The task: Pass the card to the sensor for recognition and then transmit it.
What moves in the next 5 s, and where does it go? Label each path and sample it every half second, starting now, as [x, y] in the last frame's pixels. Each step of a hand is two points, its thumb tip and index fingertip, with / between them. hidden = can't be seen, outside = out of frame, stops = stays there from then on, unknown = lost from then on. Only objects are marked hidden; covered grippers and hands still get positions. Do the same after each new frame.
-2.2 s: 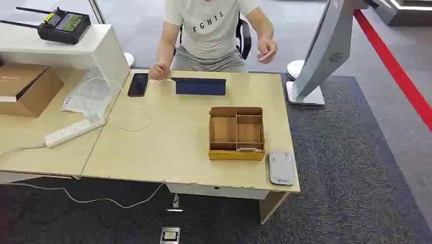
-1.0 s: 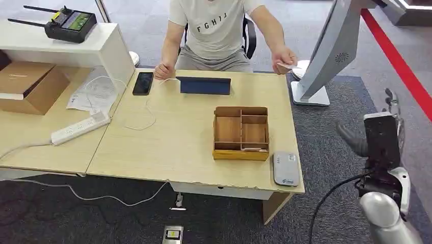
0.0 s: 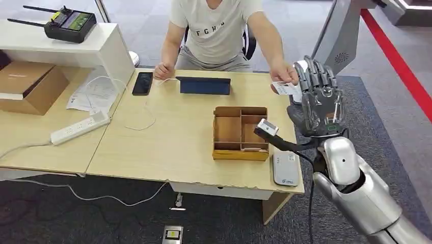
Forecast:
white ID card: [285, 88] [283, 111] [284, 112] [285, 111] [289, 126] [295, 146] hidden [291, 168] [290, 170] stops
human hand on the right: [277, 82]/[289, 83] [275, 102]/[286, 104] [276, 106]/[290, 104] [274, 99]/[287, 96] [265, 91]/[273, 92] [254, 88]/[260, 91] stops
five-fingered robot hand: [290, 108]/[296, 63] [284, 121]/[284, 74] [284, 116]/[283, 88] [281, 111]/[283, 99] [284, 123]/[286, 113] [290, 141]/[293, 131] [289, 152]/[292, 142] [285, 161]/[288, 150] [286, 165]/[289, 155] stops

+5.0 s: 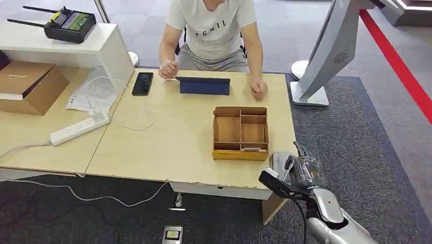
white ID card: [290, 172] [290, 125] hidden hidden hidden hidden [243, 71] [245, 80] stops
human hand on the right: [254, 88]/[260, 91] [254, 88]/[260, 91] [246, 77]/[254, 81] [236, 71]/[246, 75] [227, 89]/[238, 88] [231, 83]/[239, 82] [241, 70]/[247, 72] [242, 77]/[248, 81] [239, 78]/[247, 86] [239, 83]/[247, 92] [239, 85]/[247, 95]
five-fingered robot hand: [286, 168]/[290, 157] [286, 123]/[290, 112] [262, 107]/[264, 96] [241, 101]/[240, 90] [237, 95]/[235, 84] [233, 104]/[231, 85] [242, 116]/[253, 79] [283, 126]/[314, 86] [295, 147]/[332, 99] [280, 157]/[305, 114] [265, 163]/[283, 122]

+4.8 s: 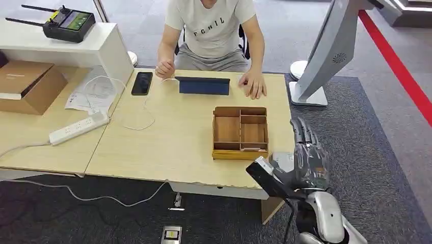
five-fingered robot hand: [271, 160]/[292, 120] [257, 166]/[270, 126] [250, 167]/[261, 128] [250, 164]/[258, 126] [249, 165]/[255, 127] [248, 168]/[252, 130] [247, 167]/[248, 129] [247, 167]/[245, 129] [248, 167]/[245, 131] [250, 166]/[248, 130] [253, 163]/[250, 129]

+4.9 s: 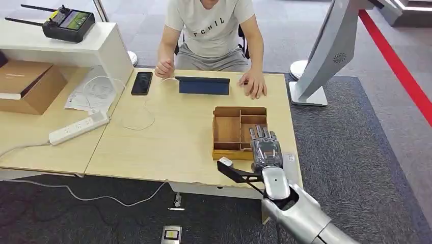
human hand on the right: [240, 84]/[246, 94] [240, 84]/[246, 94] [240, 84]/[246, 94] [240, 84]/[246, 94] [240, 84]/[246, 94] [240, 84]/[246, 94] [239, 84]/[246, 94] [239, 83]/[246, 93] [237, 69]/[243, 74] [221, 87]/[231, 89] [219, 91]/[230, 93]
five-fingered robot hand: [253, 164]/[251, 129] [251, 162]/[248, 130] [250, 159]/[247, 135] [250, 156]/[247, 142] [250, 154]/[246, 139] [252, 146]/[248, 132] [254, 137]/[250, 124] [248, 121]/[245, 107] [234, 106]/[230, 92] [227, 103]/[223, 90] [224, 103]/[220, 90]

